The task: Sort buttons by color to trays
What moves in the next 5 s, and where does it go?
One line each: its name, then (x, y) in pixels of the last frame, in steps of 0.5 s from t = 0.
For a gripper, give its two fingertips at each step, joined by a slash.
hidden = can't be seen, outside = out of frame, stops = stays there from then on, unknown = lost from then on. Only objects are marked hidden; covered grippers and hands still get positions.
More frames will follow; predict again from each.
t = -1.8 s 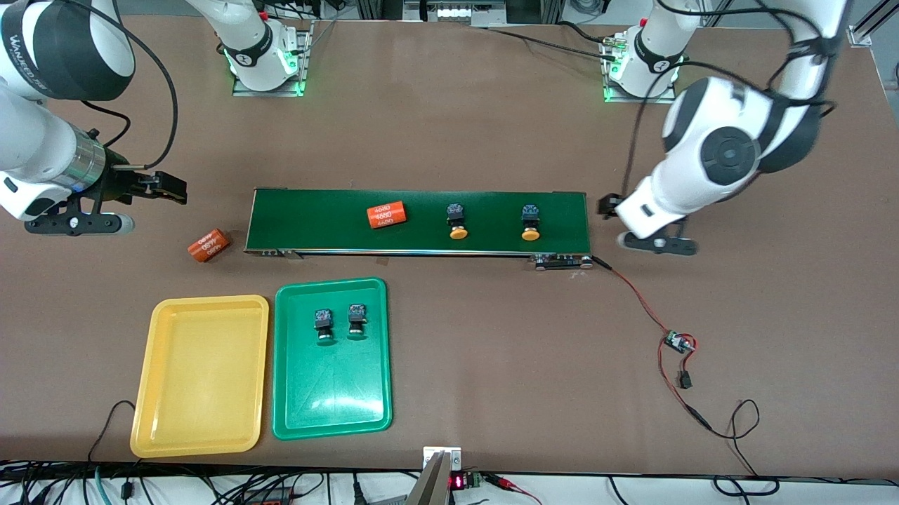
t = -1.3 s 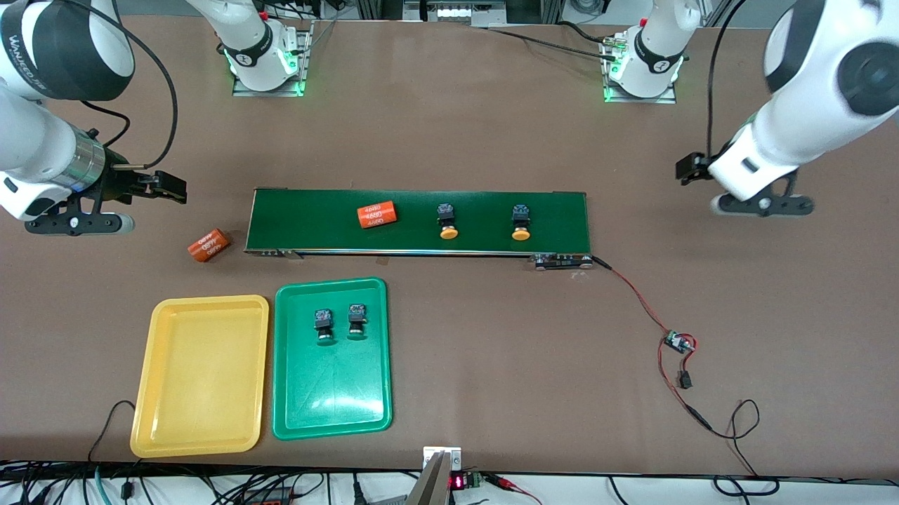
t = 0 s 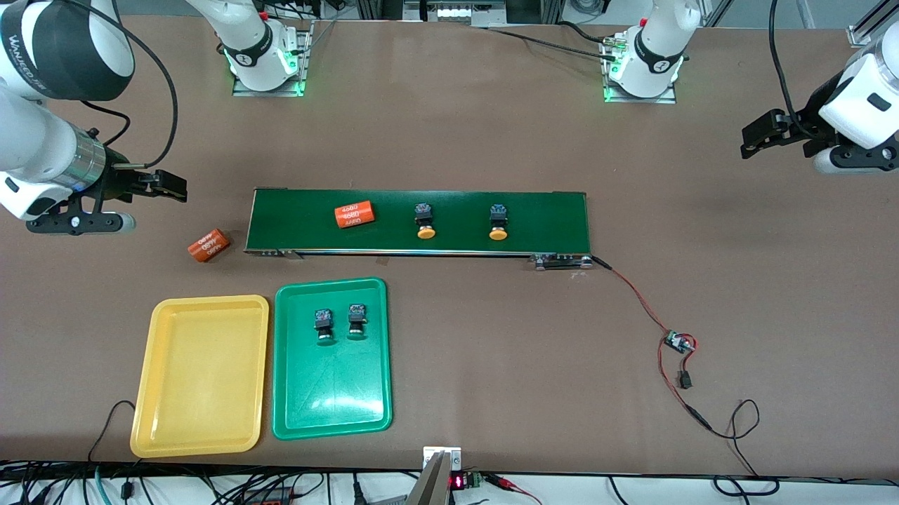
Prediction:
yellow push button with black body: (424, 222) (415, 222) (406, 222) (398, 222) (389, 222) (380, 222) (372, 222) (364, 222) (355, 222) (337, 235) (276, 268)
yellow push button with black body: (497, 223) (488, 223) (479, 222) (471, 222) (462, 222) (454, 222) (445, 222) (438, 222) (429, 222) (421, 222) (412, 222)
orange cylinder with white lettering: (354, 215) (345, 215) (336, 214) (328, 213) (318, 213) (313, 213) hidden (291, 213) (285, 213) hidden (267, 212)
robot's right gripper: (132, 198)/(182, 197) (132, 198)/(182, 197) (135, 198)/(185, 197) (157, 201)/(204, 199) (242, 219)/(287, 222) (315, 226)/(357, 229) (338, 219)/(376, 220) (337, 210)/(374, 211) (339, 214)/(365, 214) (335, 222)/(352, 221) (270, 269)/(288, 268)

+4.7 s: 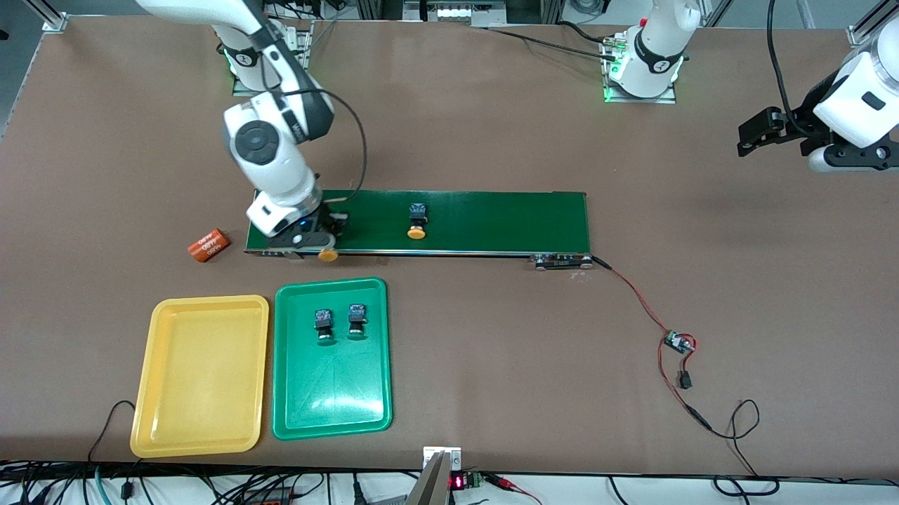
yellow push button with black body: (327, 244) (242, 286) (219, 313) (205, 335) (215, 338) stops
yellow push button with black body: (417, 222) (408, 222) (400, 221) (393, 220) (384, 220) (375, 220) (366, 220) (358, 220) (350, 222) (346, 231) (300, 274)
orange cylinder with white lettering: hidden (266, 212) (258, 212) (248, 217) (235, 236) hidden (249, 262) (249, 262) (249, 262) (249, 262) hidden
robot's right gripper: (317, 240)/(334, 240) (236, 289)/(255, 288) (201, 324)/(220, 322) (188, 331)/(210, 329) (177, 328)/(219, 324) (238, 274)/(279, 275) (305, 228)/(343, 233) (328, 221)/(365, 225) (339, 216)/(372, 219) (347, 221)/(363, 223) (299, 271)/(317, 270)

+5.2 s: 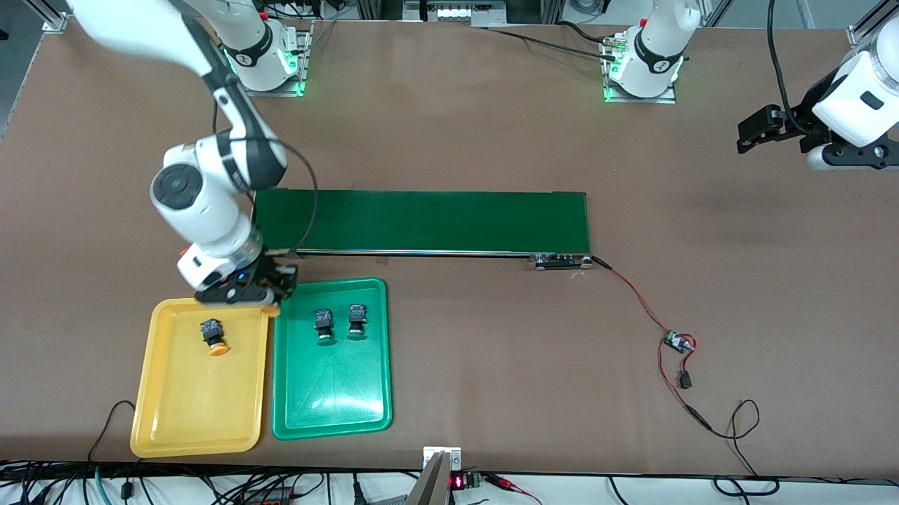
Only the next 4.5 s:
yellow push button with black body: (272, 299) (245, 325) (239, 334) (241, 346) stops
robot's right gripper: (272, 294)/(290, 293) (239, 328)/(256, 327) (226, 336)/(243, 336) (210, 337)/(249, 335) (176, 295)/(219, 297) (89, 217)/(141, 219) (73, 170)/(129, 173) (104, 176)/(157, 175) (114, 179)/(168, 176) (121, 184)/(174, 180)

